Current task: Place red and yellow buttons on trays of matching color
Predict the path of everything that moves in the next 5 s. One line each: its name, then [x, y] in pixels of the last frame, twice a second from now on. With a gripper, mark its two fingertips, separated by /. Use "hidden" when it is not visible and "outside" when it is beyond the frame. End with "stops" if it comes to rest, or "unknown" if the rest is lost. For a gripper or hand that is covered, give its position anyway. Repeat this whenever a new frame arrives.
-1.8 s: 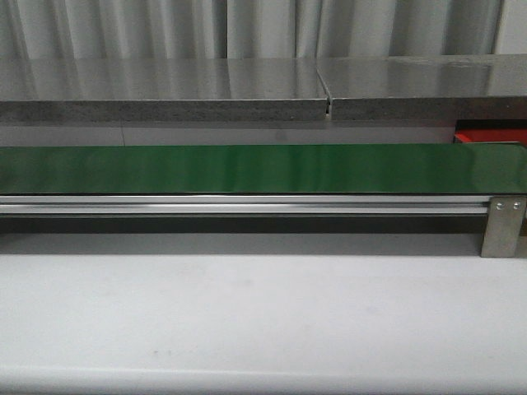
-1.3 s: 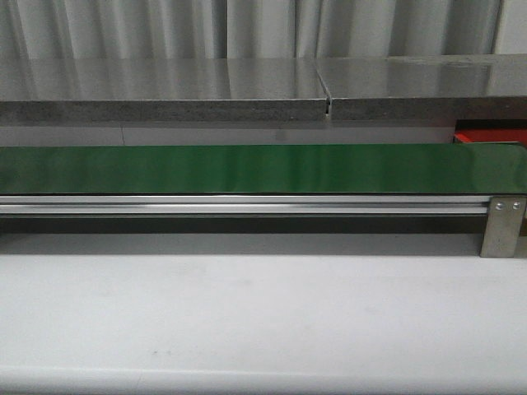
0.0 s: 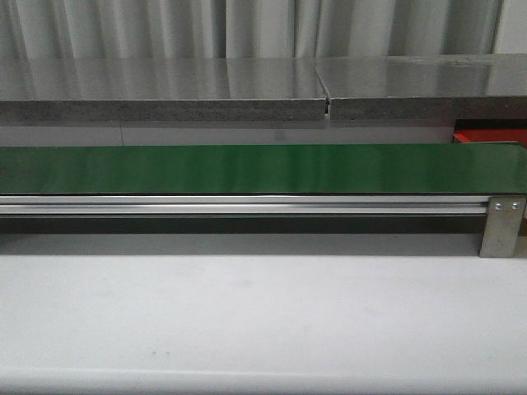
red push button: hidden [2, 158] [7, 148] [17, 144] [27, 141] [40, 140] [55, 140] [70, 140] [83, 140] [99, 140] [115, 140]

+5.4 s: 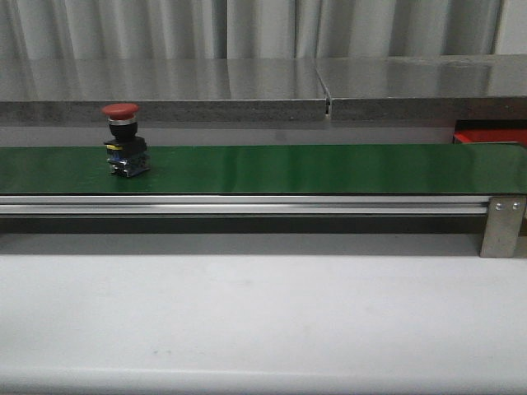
red push button: [126, 140] [140, 140] [155, 140] [171, 140] [186, 140] [201, 140] [217, 140] [234, 140] [249, 140] [265, 137] [370, 65]
yellow push button: hidden hidden hidden [5, 150] [10, 142] [20, 140] [34, 139] [49, 139] [65, 139] [80, 139] [96, 139]
robot's right gripper: outside outside outside outside outside [309, 28]/[344, 27] [232, 80]/[267, 76] [226, 114]/[260, 107] [225, 114]/[259, 108] [249, 119]/[272, 114] [313, 27]/[337, 25]

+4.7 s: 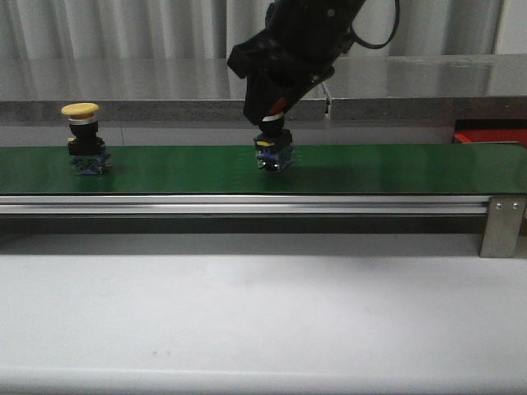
red push button: [273, 135] [435, 18] hidden hidden [525, 137] [525, 144] hidden hidden hidden hidden hidden
yellow push button: [86, 139] [102, 139] [117, 139] [133, 139] [149, 139] [166, 139] [182, 139] [197, 139] [212, 139] [231, 138] [248, 138]
robot's right gripper: [254, 112]/[277, 106] outside outside outside outside outside [525, 121]/outside outside outside [390, 43]/[416, 42] [307, 92]/[321, 82]

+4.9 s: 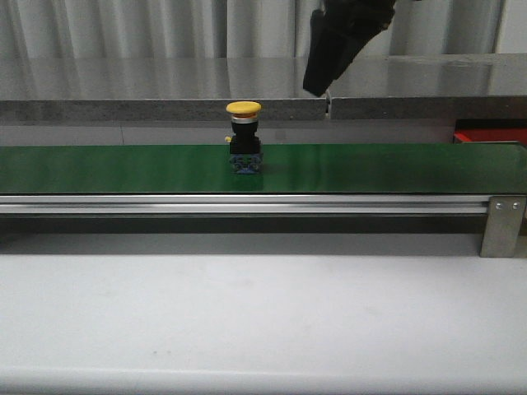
yellow push button: [245, 138] [262, 138] [280, 138] [298, 138] [316, 138] [334, 138] [351, 138] [416, 85] [455, 53] hidden hidden
robot's right gripper: [311, 81]/[327, 73] [309, 94]/[321, 84] [309, 94]/[322, 84] [311, 94]/[323, 83] [328, 92]/[339, 81] [332, 97]/[342, 87] [334, 126]/[343, 117] [351, 104]/[358, 98] [512, 32]/[525, 31] outside outside

